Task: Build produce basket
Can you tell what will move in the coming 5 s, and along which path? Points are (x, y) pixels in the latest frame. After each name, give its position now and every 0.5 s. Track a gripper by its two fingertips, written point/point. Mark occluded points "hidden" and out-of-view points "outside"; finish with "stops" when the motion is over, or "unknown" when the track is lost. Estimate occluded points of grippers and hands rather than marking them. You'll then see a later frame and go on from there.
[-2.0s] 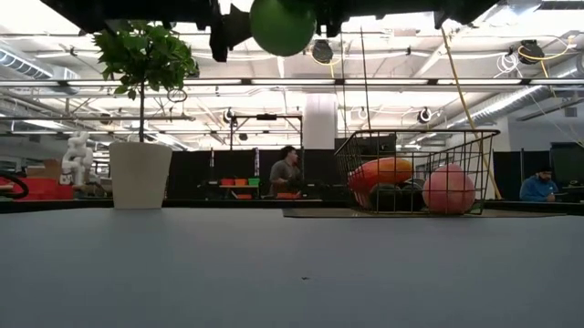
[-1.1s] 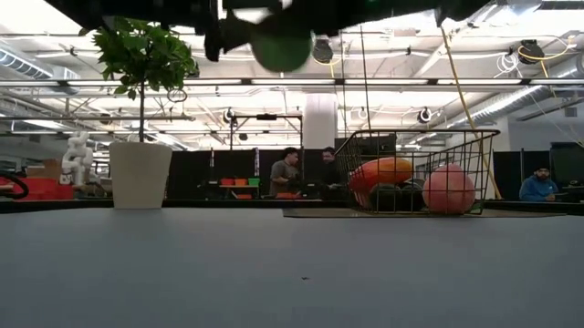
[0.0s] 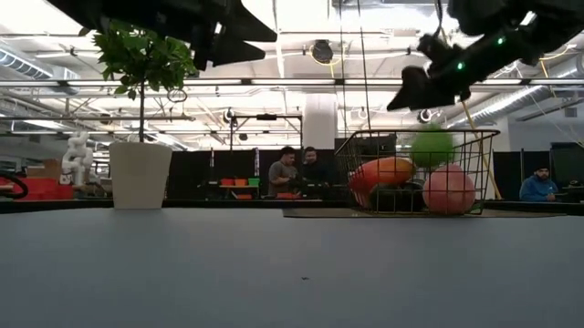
green apple: (432, 147) (415, 162) (409, 169) stops
red-orange mango: (382, 174) (373, 185) (370, 190) stops
robot's left gripper: (266, 54)/(277, 37) (249, 87)/(251, 66) (78, 42)/outside outside outside outside outside outside outside (56, 174)/(17, 166) (96, 174)/(83, 174)
robot's right gripper: (388, 109)/(411, 110) (376, 20)/(372, 57) outside/(371, 19) outside/(371, 20) outside/(369, 24) (365, 11)/(357, 50) (365, 10)/(357, 49) (366, 3)/(357, 45) stops

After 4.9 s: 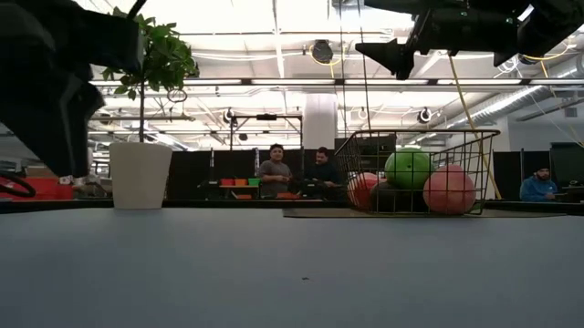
robot's left gripper: (84, 174)/(70, 172) (168, 169)/(165, 169) (104, 168)/(40, 157) outside outside outside outside outside outside outside outside
robot's right gripper: (365, 4)/(357, 48) outside/(357, 40) outside/(357, 38) outside/(358, 34) outside/(358, 32) outside/(358, 28) outside/(358, 27) outside/(358, 22) stops

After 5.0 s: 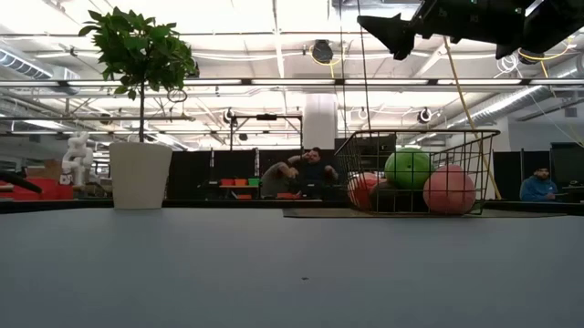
pink peach with leaf: hidden hidden hidden (151, 49) (204, 39) (263, 33) (300, 39) (326, 54) (354, 84) (385, 138) (384, 143)
robot's left gripper: outside outside outside (102, 75)/(46, 45) (245, 40)/(232, 47) (281, 31)/(273, 44) (309, 30)/(308, 49) (296, 43)/(304, 58) (260, 94)/(272, 109) (227, 120)/(240, 135) (185, 128)/(195, 127)
robot's right gripper: outside/(359, 21) outside/(359, 20) outside/(359, 19) outside/(336, 32) (306, 15)/(297, 72) (286, 13)/(283, 71) (281, 6)/(278, 66) (285, 28)/(287, 72) (349, 81)/(368, 89) (367, 142)/(389, 141) (366, 139)/(390, 140)

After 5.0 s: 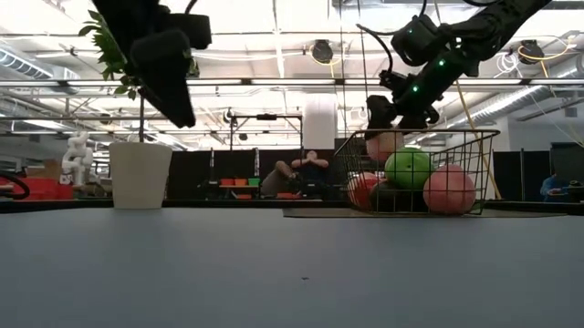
pink peach with leaf: (384, 143) (427, 165) stops
robot's left gripper: (185, 128)/(195, 127) (107, 138)/(111, 135) outside outside outside outside outside outside outside outside (84, 146)/outside
robot's right gripper: (366, 139)/(390, 140) (342, 73)/(361, 89) (341, 27)/(351, 53) (342, 17)/(351, 44) (327, 23)/(337, 48) (325, 18)/(333, 45) (325, 20)/(332, 47) stops

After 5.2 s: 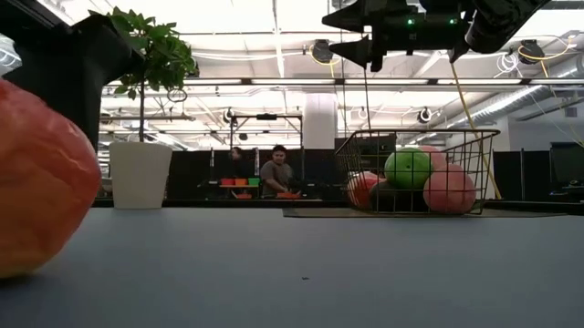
red pomegranate: (14, 178) (0, 171) hidden hidden hidden hidden hidden hidden (169, 81) (265, 70) (297, 35)
robot's left gripper: (91, 147)/outside (16, 226)/outside (7, 216)/outside (5, 175)/outside outside outside outside (49, 135)/outside (227, 87)/(208, 94) (294, 70)/(292, 85) (327, 14)/(332, 26)
robot's right gripper: (324, 23)/(332, 51) (324, 23)/(332, 51) (324, 23)/(332, 51) (325, 22)/(332, 50) (325, 22)/(332, 50) (325, 18)/(332, 46) (325, 16)/(332, 44) (325, 8)/(330, 41) outside/(318, 34) outside/(325, 48) outside/(333, 56)

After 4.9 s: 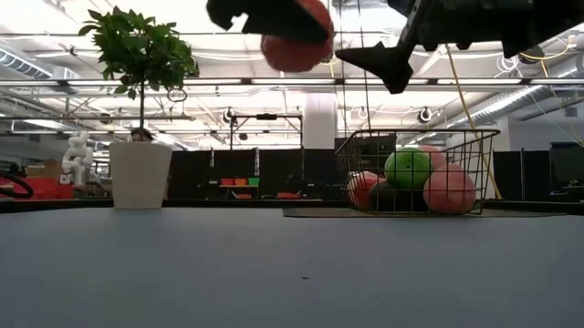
red pomegranate: (297, 35) (297, 34) (299, 34) (300, 40) (337, 71) (352, 102) (359, 132) (366, 162) stops
robot's left gripper: (324, 23)/(325, 35) (329, 20)/(335, 31) (330, 19)/(334, 33) (329, 21)/(334, 37) (293, 24)/(308, 39) (252, 69)/(273, 75) (237, 98)/(260, 102) (231, 97)/(255, 103) (217, 41)/(234, 35) (197, 58)/(197, 58) (168, 64)/(168, 64)
robot's right gripper: outside/(336, 56) outside/(314, 51) outside/(291, 55) (292, 9)/(292, 56) (317, 54)/(328, 75) (356, 132)/(373, 133) (361, 152)/(381, 151) (363, 133)/(384, 138) (376, 32)/(377, 55) outside/(429, 1) (450, 0)/(450, 0)

